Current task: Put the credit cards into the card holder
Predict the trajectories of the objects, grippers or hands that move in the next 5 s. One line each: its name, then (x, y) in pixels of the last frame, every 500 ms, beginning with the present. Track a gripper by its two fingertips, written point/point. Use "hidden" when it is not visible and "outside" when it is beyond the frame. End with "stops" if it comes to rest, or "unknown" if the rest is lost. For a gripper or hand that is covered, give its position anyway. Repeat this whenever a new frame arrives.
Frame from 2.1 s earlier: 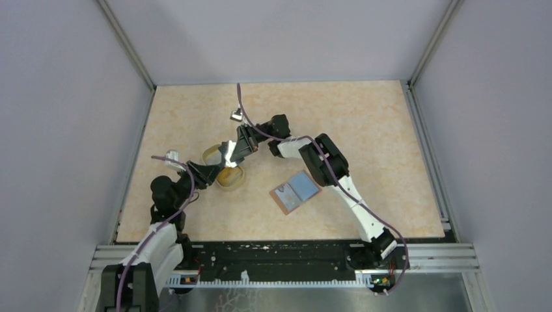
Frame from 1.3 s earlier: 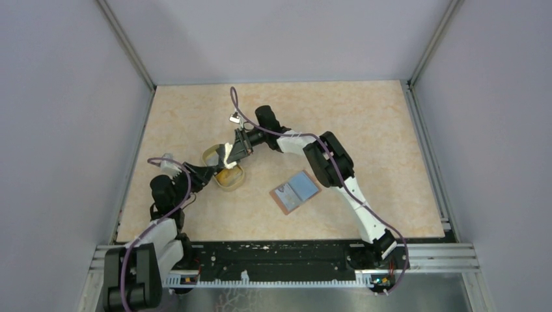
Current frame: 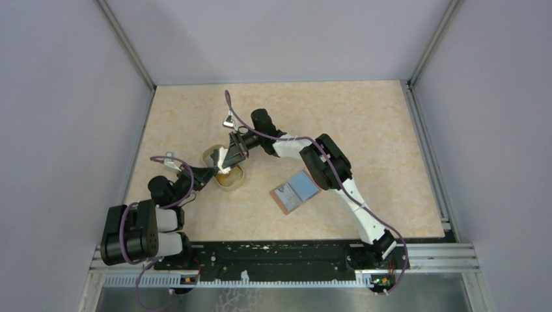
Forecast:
black credit card: (220, 159) (218, 159) (217, 161) (215, 161) (210, 158) (208, 155) (226, 160) (263, 174) (277, 170) stops
black credit card: hidden (221, 161) (221, 163) (223, 165) (227, 169) stops
robot's left gripper: (217, 168)/(217, 168) (215, 168)/(215, 168) (216, 170)/(216, 170) (214, 168)/(214, 168) (207, 164)/(207, 164) (202, 159)/(202, 159) (218, 166)/(218, 166) (258, 183)/(258, 183) (273, 178)/(273, 178) (278, 179)/(278, 179) (277, 180)/(277, 180)
robot's right gripper: (221, 168)/(221, 168) (220, 168)/(220, 169) (219, 168)/(220, 168) (220, 166)/(221, 167) (220, 165)/(222, 165) (222, 162)/(225, 160) (264, 155)/(266, 147) (292, 175)/(292, 165) (293, 177)/(293, 169) (285, 175)/(285, 170) (282, 176)/(283, 173)

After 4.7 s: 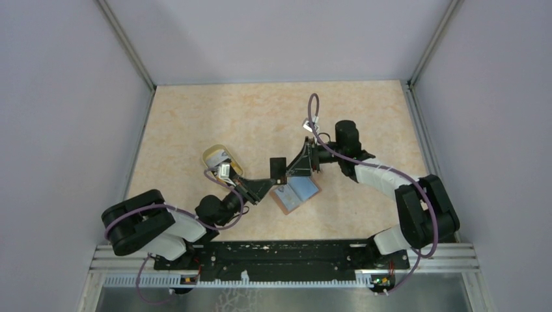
black credit card: (278, 171) (278, 174) (275, 177) (283, 189) (288, 196) (288, 199) (286, 199) (288, 197) (289, 195) stops
robot's left gripper: (275, 179)/(275, 179) (278, 180)/(278, 180) (272, 186)/(272, 186) (282, 197)/(282, 197) (288, 202)/(288, 202) (288, 205)/(288, 205) (285, 205)/(285, 205) (287, 203)/(287, 203) (288, 202)/(288, 202) (290, 200)/(290, 200) (291, 198)/(291, 198)
robot's right gripper: (285, 174)/(286, 169) (281, 176)/(281, 175) (292, 162)/(295, 155) (300, 165)/(305, 160) (305, 166)/(313, 162) (303, 176)/(312, 173) stops

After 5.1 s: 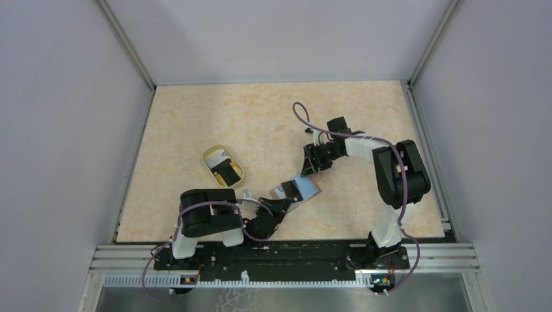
black credit card: (292, 191) (293, 190) (295, 189) (295, 189) (296, 189) (296, 189) (296, 189) (297, 189) (298, 189) (303, 190) (307, 193)
robot's right gripper: (301, 176)/(308, 173) (301, 176)/(308, 173) (300, 176)/(308, 173) (302, 175)/(312, 170) (301, 166)/(305, 163) (279, 190)/(279, 190) (277, 192)/(277, 192) (280, 192)/(281, 190) (285, 188)/(286, 187) (290, 188)/(292, 185) (296, 188)/(297, 185)

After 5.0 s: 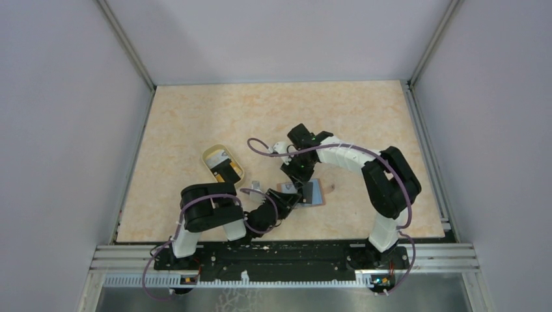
black credit card: (307, 193) (310, 192) (311, 192) (314, 192) (313, 192) (313, 192) (312, 192) (313, 192) (314, 191) stops
robot's left gripper: (298, 197)/(300, 193) (303, 197)/(309, 192) (303, 197)/(310, 193) (303, 197)/(310, 193) (302, 194)/(312, 193) (289, 184)/(305, 190) (276, 199)/(287, 202) (283, 200)/(293, 202) (287, 200)/(295, 201) (285, 199)/(295, 201) (310, 195)/(310, 195)
robot's right gripper: (296, 187)/(298, 184) (296, 186)/(298, 183) (297, 193)/(298, 192) (305, 194)/(305, 193) (311, 172)/(312, 170) (316, 182)/(320, 179) (317, 192)/(321, 190) (318, 192)/(322, 191) (316, 193)/(321, 191) (320, 184)/(326, 182) (321, 187)/(326, 185)

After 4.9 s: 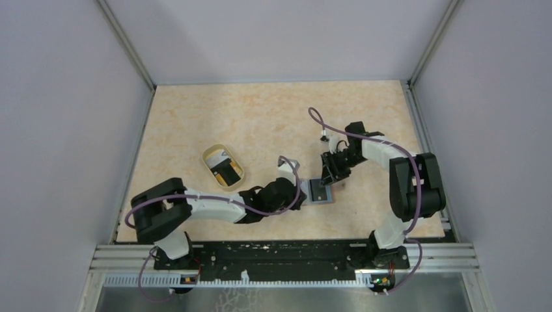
black credit card: (318, 190) (319, 190) (320, 190) (320, 190) (319, 191) (317, 191) (315, 191) (313, 190) (310, 190) stops
robot's right gripper: (321, 186)/(326, 184) (321, 187)/(326, 186) (322, 189)/(327, 187) (322, 188)/(328, 187) (319, 186)/(324, 185) (318, 188)/(321, 189) (319, 187)/(324, 187) (317, 189)/(321, 190) (315, 188)/(318, 189) stops

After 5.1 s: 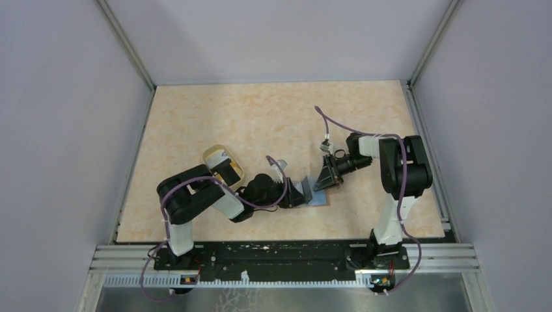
black credit card: (306, 190) (306, 190) (302, 191) (296, 193) stops
robot's left gripper: (304, 199)/(308, 199) (302, 198)/(310, 199) (299, 196)/(309, 198) (294, 195)/(302, 196) (282, 190)/(291, 191) (262, 187)/(277, 190) (231, 153)/(253, 161) (223, 158)/(235, 168) (225, 168)/(232, 174) (228, 167)/(232, 170) (232, 170)/(235, 172)
robot's right gripper: (313, 189)/(314, 190) (315, 190)/(316, 190) (312, 191)/(313, 190) (314, 187)/(316, 186) (312, 181)/(314, 178) (306, 191)/(305, 180) (299, 195)/(298, 184) stops

